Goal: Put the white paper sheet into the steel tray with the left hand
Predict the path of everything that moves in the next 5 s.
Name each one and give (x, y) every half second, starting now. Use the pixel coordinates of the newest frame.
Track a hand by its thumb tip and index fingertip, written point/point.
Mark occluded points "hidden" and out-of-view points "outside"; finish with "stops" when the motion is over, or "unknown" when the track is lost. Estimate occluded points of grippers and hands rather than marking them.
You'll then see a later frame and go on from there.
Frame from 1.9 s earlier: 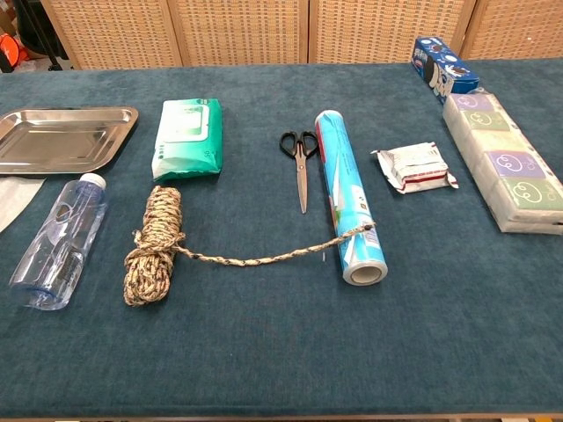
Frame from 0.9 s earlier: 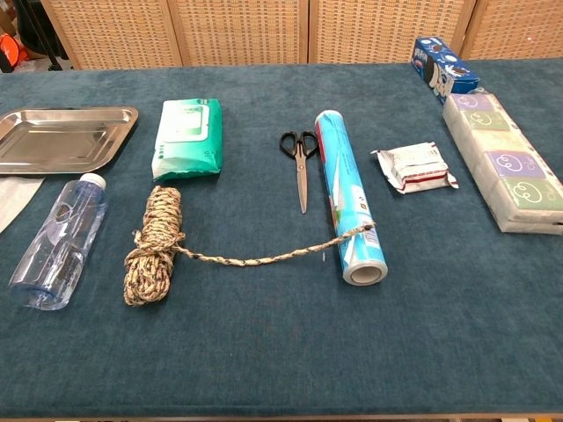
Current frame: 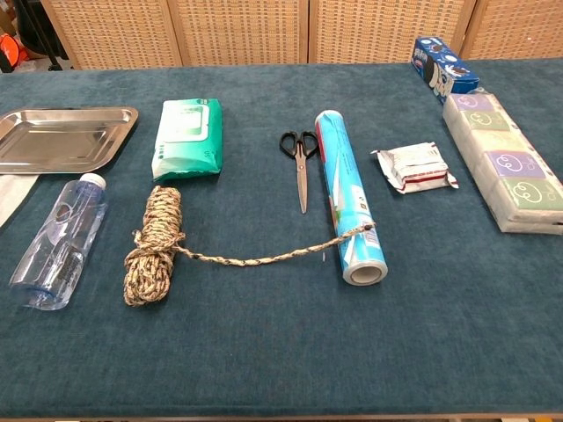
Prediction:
white paper sheet: (12, 193) (8, 193) (10, 206) (10, 197) (7, 180) (5, 151) (6, 133) (7, 139) (19, 114) (41, 114) (43, 137)

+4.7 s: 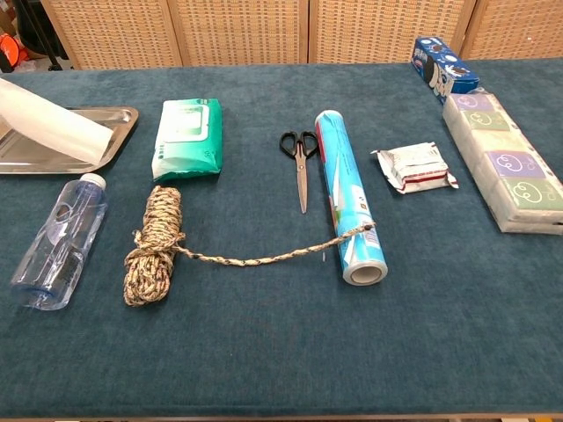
white paper sheet: (48, 123) (40, 146) (37, 157) (44, 153) (47, 152) (47, 150) (50, 148) (54, 144) (59, 141) stops

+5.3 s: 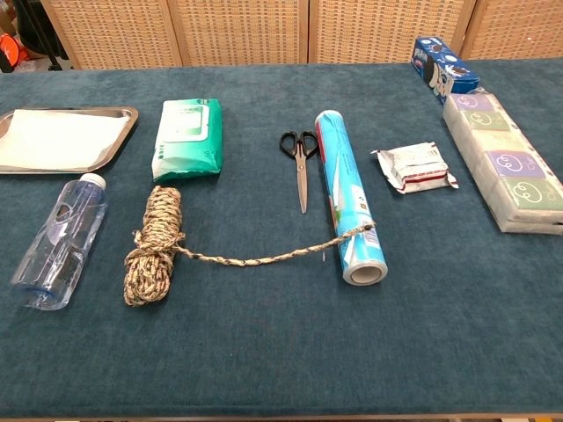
left robot hand: outside (12, 107)/(33, 70) (27, 123)/(44, 101) (25, 117)/(26, 114) (42, 129)/(44, 126) (55, 146)/(55, 142) (66, 156)/(65, 152) (73, 158)/(71, 154) (77, 156)/(74, 152) (72, 132)/(70, 125) (62, 100)/(61, 89)

